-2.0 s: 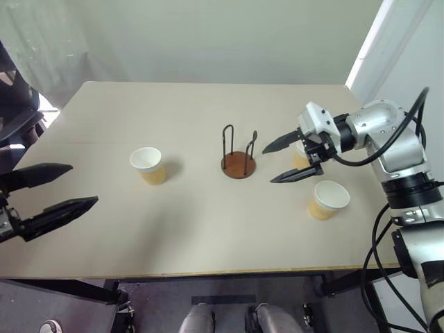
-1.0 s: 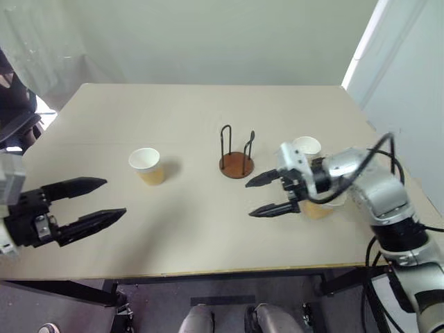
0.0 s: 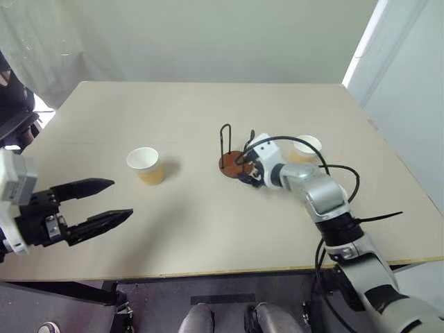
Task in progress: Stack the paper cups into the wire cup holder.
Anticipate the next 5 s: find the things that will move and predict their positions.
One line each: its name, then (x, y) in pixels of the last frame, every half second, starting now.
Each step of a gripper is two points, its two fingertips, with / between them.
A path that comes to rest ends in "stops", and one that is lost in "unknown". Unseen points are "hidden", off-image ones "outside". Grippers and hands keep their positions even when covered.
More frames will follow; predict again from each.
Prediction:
wire cup holder with wooden base: (238, 155) (235, 155) (232, 164) (224, 187) (225, 204) stops
left gripper: (115, 182)/(134, 210) (115, 182)/(134, 210) (115, 182)/(134, 210) (114, 182)/(133, 211) (112, 181)/(131, 210) (110, 179)/(129, 206) (110, 178)/(129, 206) (110, 178)/(129, 206) (116, 176)/(133, 204) (120, 168)/(135, 197) (147, 163)/(155, 196)
right gripper: (239, 161)/(237, 176) (240, 161)/(240, 170) (238, 168)/(239, 173) (234, 182)/(234, 187) (236, 203)/(235, 207) (237, 201)/(236, 206) (238, 200)/(237, 205) (246, 196)/(240, 223) (266, 180)/(264, 211) (294, 162)/(295, 193) (316, 172)/(317, 203)

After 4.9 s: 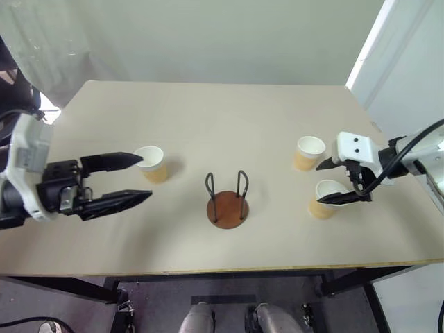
yellow and white paper cup: (327, 200) (327, 200) (327, 200) (327, 200) (327, 200) (312, 176) (259, 141) (219, 151) (220, 161) (221, 171) (220, 182)
left gripper: (144, 159)/(153, 192) (158, 178)/(166, 210) (157, 181)/(166, 213) (153, 181)/(164, 213) (150, 182)/(161, 213) (146, 184)/(157, 215) (141, 192)/(152, 224) (140, 194)/(151, 226) stops
right gripper: (316, 169)/(316, 200) (320, 182)/(322, 214) (325, 189)/(328, 221) (321, 198)/(323, 229) (321, 207)/(323, 218) (308, 189)/(309, 196) (255, 162)/(255, 170) (217, 170)/(217, 177) (221, 178)/(221, 185) (224, 187)/(225, 194) (220, 183)/(226, 199)

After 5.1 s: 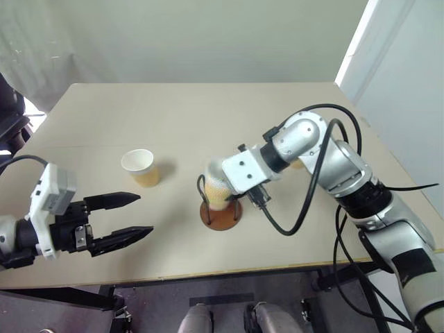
yellow and white paper cup: (219, 185) (220, 196) stops
yellow and white paper cup: (302, 151) (302, 151) (300, 151) (300, 151) (300, 151) (300, 151) (300, 151) (300, 151) (301, 149) (288, 142) (239, 141)
left gripper: (141, 197)/(154, 228) (139, 195)/(153, 226) (135, 191)/(148, 223) (126, 180)/(141, 213) (123, 167)/(141, 199) (131, 161)/(152, 190) (140, 170)/(161, 197) (148, 184)/(171, 209) (152, 191)/(176, 215) (152, 195)/(176, 219) (154, 199)/(176, 224)
right gripper: (219, 182)/(226, 200) (214, 151)/(237, 187) (287, 125)/(291, 154) (295, 132)/(300, 159) (297, 134)/(303, 161) (298, 136)/(304, 163) (298, 142)/(304, 168) (296, 147)/(302, 173) (296, 157)/(299, 166) (288, 150)/(290, 156) (247, 151)/(246, 159)

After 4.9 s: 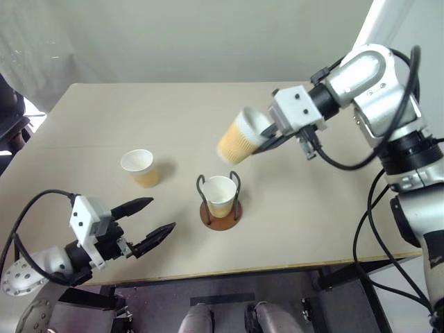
yellow and white paper cup: (244, 135) (216, 162) (214, 164) (217, 166) (219, 170) (216, 176) (214, 193) stops
left gripper: (154, 198)/(176, 223) (155, 199)/(176, 224) (154, 201)/(176, 225) (154, 201)/(176, 225) (154, 201)/(176, 225) (154, 201)/(176, 225) (152, 200)/(174, 224) (110, 153)/(128, 185) (140, 142)/(145, 171) (147, 149)/(148, 177) (149, 154)/(148, 182)
right gripper: (253, 146)/(252, 154) (225, 173)/(225, 181) (224, 174)/(224, 182) (226, 176)/(227, 183) (227, 180)/(229, 186) (225, 184)/(228, 192) (210, 172)/(239, 203) (226, 132)/(248, 171) (236, 128)/(253, 172) (249, 120)/(254, 160) (255, 112)/(254, 152)

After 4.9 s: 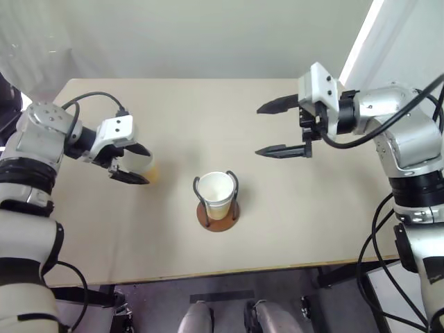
wire cup holder with wooden base: (217, 205) (220, 203) (220, 203) (220, 203) (222, 203) (223, 203) (224, 201) (229, 202) stops
yellow and white paper cup: (216, 199) (220, 198) (220, 198) (220, 198) (222, 197) (223, 197) (225, 196) (229, 197) stops
yellow and white paper cup: (216, 192) (219, 191) (219, 191) (219, 191) (221, 190) (222, 190) (225, 189) (229, 190) stops
yellow and white paper cup: (141, 167) (145, 165) (145, 165) (145, 165) (151, 155) (204, 123) (219, 149) (220, 157) (223, 162) (224, 165) (224, 169)
left gripper: (151, 155)/(150, 182) (140, 153)/(140, 180) (148, 164)/(148, 195) (153, 165)/(155, 194) (157, 163)/(159, 175) (208, 139)/(211, 146) (219, 165)/(219, 172) (220, 173)/(220, 179) (222, 176)/(223, 183) (223, 179)/(223, 186) (222, 182)/(223, 189)
right gripper: (256, 112)/(255, 152) (253, 114)/(252, 155) (251, 117)/(250, 157) (250, 119)/(250, 160) (259, 126)/(261, 166) (275, 127)/(276, 167) (289, 126)/(284, 167) (290, 125)/(283, 166) (289, 123)/(281, 164) (286, 124)/(278, 166) (287, 129)/(280, 173)

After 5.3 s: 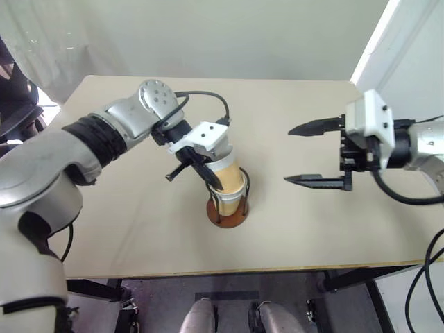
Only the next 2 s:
yellow and white paper cup: (228, 195) (228, 196) (228, 198) (225, 200) (220, 200)
yellow and white paper cup: (228, 189) (228, 190) (228, 193) (225, 194) (220, 195)
yellow and white paper cup: (224, 171) (226, 175) (228, 180) (225, 187) (219, 187)
left gripper: (222, 183)/(223, 190) (229, 170)/(224, 186) (238, 154)/(225, 180) (216, 139)/(206, 172) (162, 150)/(164, 183)
right gripper: (288, 133)/(283, 178) (291, 138)/(289, 184) (292, 137)/(291, 184) (286, 145)/(287, 189) (274, 158)/(277, 198)

